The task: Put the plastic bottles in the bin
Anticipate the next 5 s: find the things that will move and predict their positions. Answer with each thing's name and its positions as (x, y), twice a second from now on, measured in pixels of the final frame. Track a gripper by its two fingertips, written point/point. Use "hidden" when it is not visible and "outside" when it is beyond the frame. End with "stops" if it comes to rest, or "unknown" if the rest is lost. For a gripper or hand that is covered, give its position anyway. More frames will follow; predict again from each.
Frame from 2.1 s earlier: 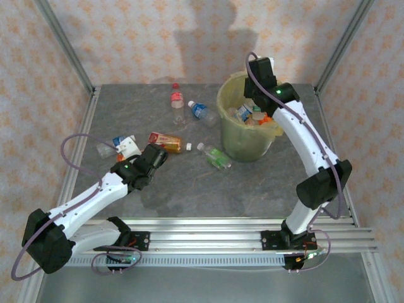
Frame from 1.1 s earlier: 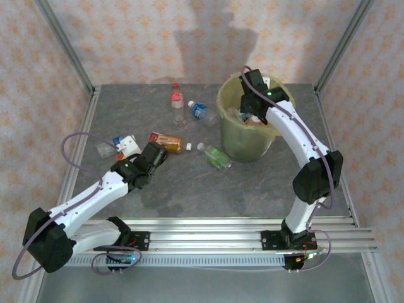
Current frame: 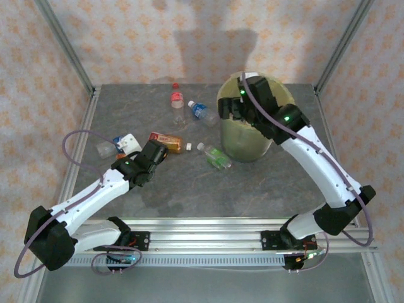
green-label plastic bottle: (215, 156) (215, 156) (215, 156) (215, 156) (215, 156) (214, 157) (211, 159) (208, 150) (211, 111) (237, 88) (246, 87)
robot's right gripper: (225, 103)/(253, 100) (193, 122)/(216, 114) (189, 133)/(211, 125) (196, 144)/(217, 136) (204, 148)/(225, 141) (204, 156)/(223, 149) (203, 162)/(218, 156) (203, 154)/(210, 151) (202, 107)/(211, 106) (233, 81)/(243, 80) (246, 81)/(256, 82)

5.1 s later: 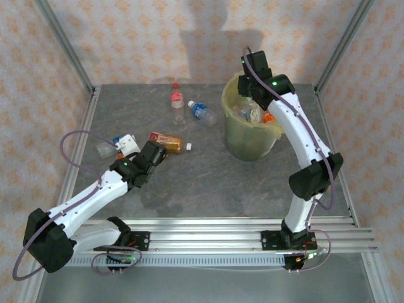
green-label plastic bottle: (247, 86) (247, 94) (246, 102) (245, 110) (245, 110) (245, 110) (245, 110) (245, 110) (245, 110) hidden hidden
blue-label water bottle: (115, 146) (115, 146) (115, 146) (115, 146) (115, 146) (115, 146) (115, 146) (115, 143) (113, 134) (131, 118) (162, 107)
robot's left gripper: (126, 161)/(147, 147) (126, 160)/(147, 146) (128, 157)/(149, 144) (119, 157)/(139, 142) (103, 167)/(117, 147) (101, 161)/(107, 139) (105, 155)/(108, 135) (108, 154)/(110, 136) (109, 143)/(110, 131) (114, 101)/(120, 89) (162, 93)/(172, 84)
robot's right gripper: (245, 85)/(254, 85) (234, 107)/(243, 107) (230, 104)/(245, 106) (235, 98)/(260, 101) (238, 98)/(264, 101) (238, 98)/(263, 101) (237, 99)/(262, 102) (236, 99)/(261, 103) (235, 100)/(260, 103) (235, 98)/(260, 100) (206, 111)/(226, 109)

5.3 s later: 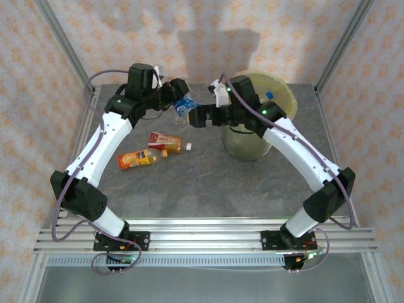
blue-label water bottle: (181, 101) (196, 106) (201, 105) (236, 106) (265, 108) (266, 109) (266, 111) (266, 114) (265, 118) stops
robot's left gripper: (177, 97)/(187, 88) (191, 99)/(201, 92) (189, 99)/(205, 85) (155, 83)/(171, 70) (141, 99)/(160, 86) (134, 111)/(154, 98) (128, 121)/(149, 107) (119, 140)/(141, 125) (116, 154)/(135, 138) (117, 167)/(134, 149) (125, 171)/(135, 150)
robot's right gripper: (190, 118)/(208, 115) (184, 114)/(200, 111) (191, 109)/(201, 107) (231, 99)/(244, 100) (262, 92)/(277, 95) (267, 98)/(285, 100) (266, 99)/(288, 101) (264, 104)/(282, 107) (263, 113)/(275, 115) (260, 108)/(278, 111) (251, 106)/(277, 110)

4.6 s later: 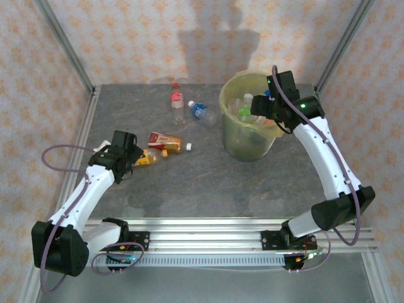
orange juice bottle: (141, 158) (141, 158) (140, 159) (139, 160) (146, 136) (169, 101) (203, 76) (224, 79) (230, 80) (246, 80) (258, 87)
robot's left gripper: (118, 172)/(133, 152) (127, 171)/(136, 150) (130, 169)/(137, 151) (127, 167)/(132, 155) (122, 146)/(129, 136) (157, 90)/(167, 83) (204, 58)/(216, 56) (223, 67)/(233, 66) (228, 71)/(238, 68) (217, 65)/(235, 58) (193, 67)/(213, 58)
robot's right gripper: (258, 106)/(278, 109) (251, 106)/(277, 110) (253, 105)/(278, 109) (252, 103)/(278, 108) (251, 103)/(277, 108) (255, 102)/(280, 108) (249, 101)/(272, 106) (230, 90)/(248, 93) (218, 90)/(233, 90) (233, 89)/(245, 90) (256, 95)/(270, 97)

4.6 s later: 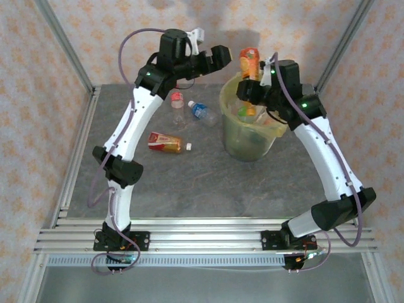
orange juice bottle: (250, 80) (260, 89) (262, 95) (259, 99) (261, 100) (267, 102) (267, 101) (257, 98) (253, 99) (254, 104) (261, 107)
robot's left gripper: (210, 63)/(229, 55) (190, 69)/(210, 61) (173, 78)/(195, 70) (169, 79)/(193, 72) (167, 85)/(190, 77) (163, 87)/(186, 79) (162, 89)/(186, 81) (161, 90)/(184, 82) stops
robot's right gripper: (240, 88)/(253, 90) (256, 98)/(269, 100) (253, 99)/(275, 101) (255, 89)/(278, 92) (250, 87)/(266, 89) (260, 90)/(271, 91) (262, 91)/(275, 91) (255, 83)/(265, 86) (248, 84)/(258, 91) (248, 84)/(266, 98) (264, 67)/(285, 77)

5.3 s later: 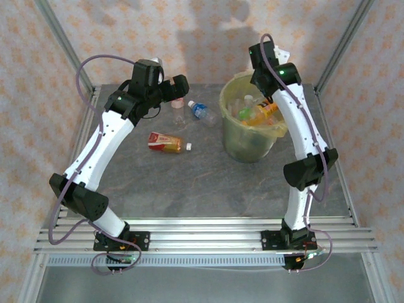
clear cola bottle with red cap: (177, 105) (177, 105) (177, 105) (177, 105) (177, 105) (173, 107) (168, 104) (161, 70) (186, 73) (206, 88) (213, 93)
robot's left gripper: (159, 91)/(182, 83) (151, 100)/(175, 91) (155, 101)/(177, 93) (159, 101)/(179, 93) (161, 107)/(178, 100) (165, 113)/(179, 107) (163, 111)/(170, 107) (155, 74)/(164, 71) (183, 84)/(192, 85) (207, 97)/(214, 102) (211, 102)/(217, 108)
robot's right gripper: (263, 77)/(279, 83) (265, 88)/(282, 94) (257, 72)/(278, 78) (253, 77)/(280, 83) (257, 79)/(284, 86) (255, 78)/(282, 86) (253, 79)/(280, 86) (238, 78)/(263, 85) (220, 71)/(240, 77) (219, 67)/(234, 71) (225, 63)/(229, 64)

